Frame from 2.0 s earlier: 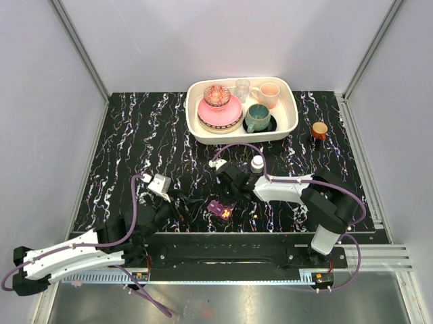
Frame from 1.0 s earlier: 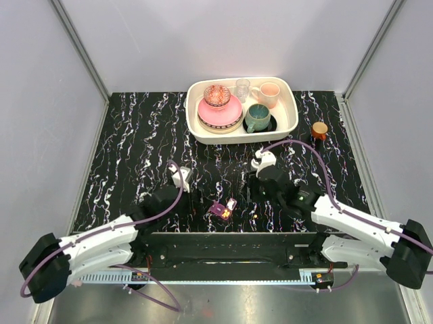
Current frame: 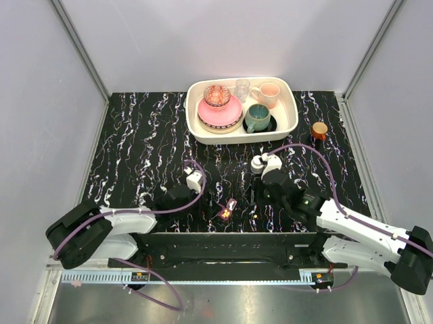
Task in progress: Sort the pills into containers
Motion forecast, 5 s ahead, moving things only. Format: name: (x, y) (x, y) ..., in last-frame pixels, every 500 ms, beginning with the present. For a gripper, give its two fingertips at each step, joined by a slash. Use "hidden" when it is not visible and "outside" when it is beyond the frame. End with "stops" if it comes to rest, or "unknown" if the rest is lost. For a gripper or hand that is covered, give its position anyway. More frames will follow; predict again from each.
right gripper: (254, 205)/(250, 200) (254, 206)/(251, 201) (255, 207)/(252, 202) (256, 208)/(253, 204) (256, 209)/(253, 205) (257, 209)/(254, 205) (257, 210)/(254, 206) (253, 211)/(250, 206) (247, 210)/(243, 206) (243, 210)/(239, 206) (240, 210)/(237, 206)

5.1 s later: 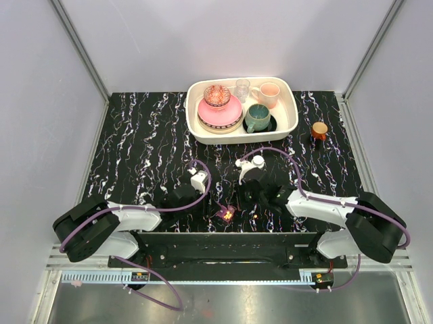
right gripper: (239, 210)/(237, 206) (241, 213)/(238, 209) (239, 219)/(234, 215) (237, 221)/(231, 217) (237, 221)/(231, 217) (236, 220)/(231, 216) (235, 220)/(230, 216) (234, 220)/(229, 215) stops

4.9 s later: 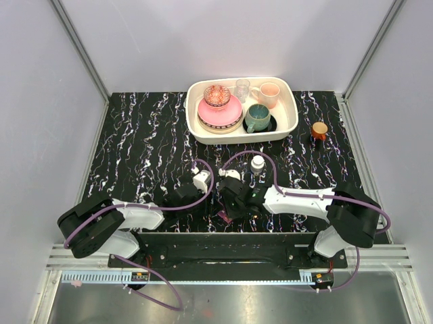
left gripper: (215, 216)/(221, 205) (215, 216)/(221, 205) (215, 216)/(221, 205) (215, 216)/(221, 205) (215, 216)/(221, 205) (216, 215)/(221, 204) (217, 215)/(222, 203) (216, 216)/(223, 203) (211, 217)/(220, 203) (198, 214)/(209, 194) (180, 209)/(188, 192)
right gripper: (231, 220)/(226, 215) (230, 220)/(225, 215) (230, 221)/(225, 215) (229, 221)/(225, 215) (228, 221)/(223, 215) (226, 222)/(221, 216) (229, 224)/(224, 217) (242, 218)/(237, 212) (252, 208)/(249, 201) (262, 207)/(257, 193) (289, 207)/(283, 191)

